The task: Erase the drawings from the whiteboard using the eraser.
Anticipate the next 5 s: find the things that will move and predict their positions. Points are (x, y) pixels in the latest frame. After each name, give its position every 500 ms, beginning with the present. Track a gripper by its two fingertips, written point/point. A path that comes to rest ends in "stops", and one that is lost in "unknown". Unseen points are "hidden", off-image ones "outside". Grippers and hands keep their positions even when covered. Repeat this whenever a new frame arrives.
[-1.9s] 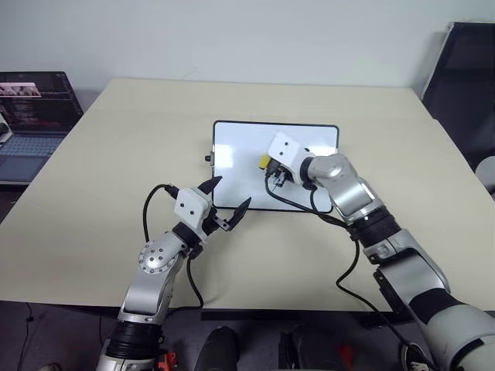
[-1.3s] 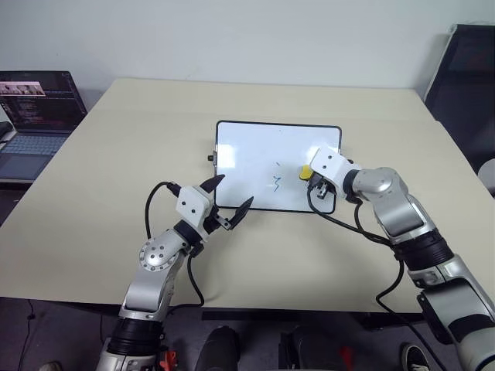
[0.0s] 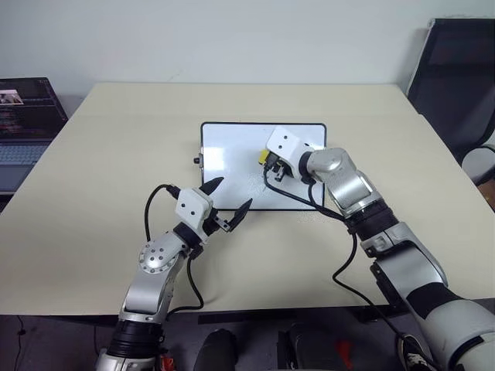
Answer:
yellow and black eraser: (271, 161) (276, 161) (291, 165) (290, 165) (276, 163) (270, 161) (278, 157) (282, 152) (293, 154) (329, 177) (321, 172)
left gripper: (224, 177)/(253, 198) (224, 176)/(254, 197) (225, 175)/(254, 197) (225, 176)/(253, 198) (224, 177)/(253, 198) (224, 176)/(253, 198) (225, 176)/(254, 198) (226, 175)/(254, 197) (225, 177)/(253, 198) (222, 178)/(251, 200) (225, 185)/(252, 208)
right gripper: (264, 164)/(276, 153) (270, 164)/(282, 154) (285, 169)/(297, 158) (284, 169)/(296, 157) (268, 166)/(281, 155) (263, 164)/(275, 153) (271, 160)/(284, 149) (275, 156)/(288, 144) (284, 157)/(298, 146) (314, 173)/(333, 165) (307, 168)/(326, 160)

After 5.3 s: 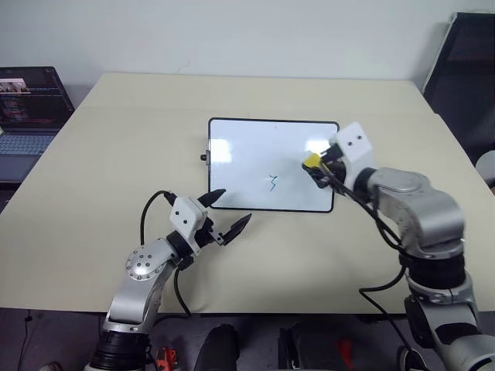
yellow and black eraser: (317, 169) (289, 170) (280, 173) (279, 190) (285, 183) (285, 179) (275, 179) (266, 172) (292, 165) (342, 180) (370, 208)
left gripper: (227, 189)/(252, 213) (224, 190)/(250, 213) (221, 190)/(248, 213) (220, 189)/(247, 211) (221, 187)/(249, 210) (222, 187)/(250, 210) (222, 187)/(250, 210) (223, 187)/(250, 210) (222, 187)/(250, 210) (211, 185)/(240, 204) (210, 194)/(238, 212)
right gripper: (303, 165)/(322, 158) (280, 171)/(294, 161) (272, 176)/(285, 165) (271, 194)/(285, 183) (277, 186)/(290, 175) (277, 182)/(290, 171) (267, 183)/(281, 172) (257, 174)/(271, 164) (281, 165)/(297, 156) (330, 173)/(349, 168) (358, 197)/(378, 198)

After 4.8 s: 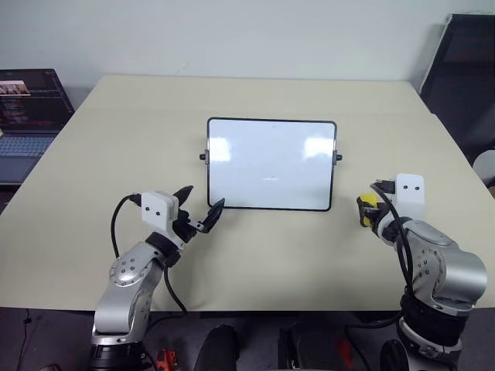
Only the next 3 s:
yellow and black eraser: (369, 210) (370, 206) (374, 201) (370, 207) (366, 217) (366, 222) (368, 223)
left gripper: (193, 185)/(225, 198) (236, 208)/(258, 233) (250, 209)/(266, 242) (258, 211)/(272, 248) (265, 213)/(276, 251) (254, 203)/(269, 237) (218, 179)/(247, 200)
right gripper: (358, 199)/(377, 199) (359, 194)/(379, 195) (363, 190)/(383, 191) (358, 198)/(378, 198) (354, 212)/(374, 208) (352, 209)/(384, 204) (364, 190)/(398, 192)

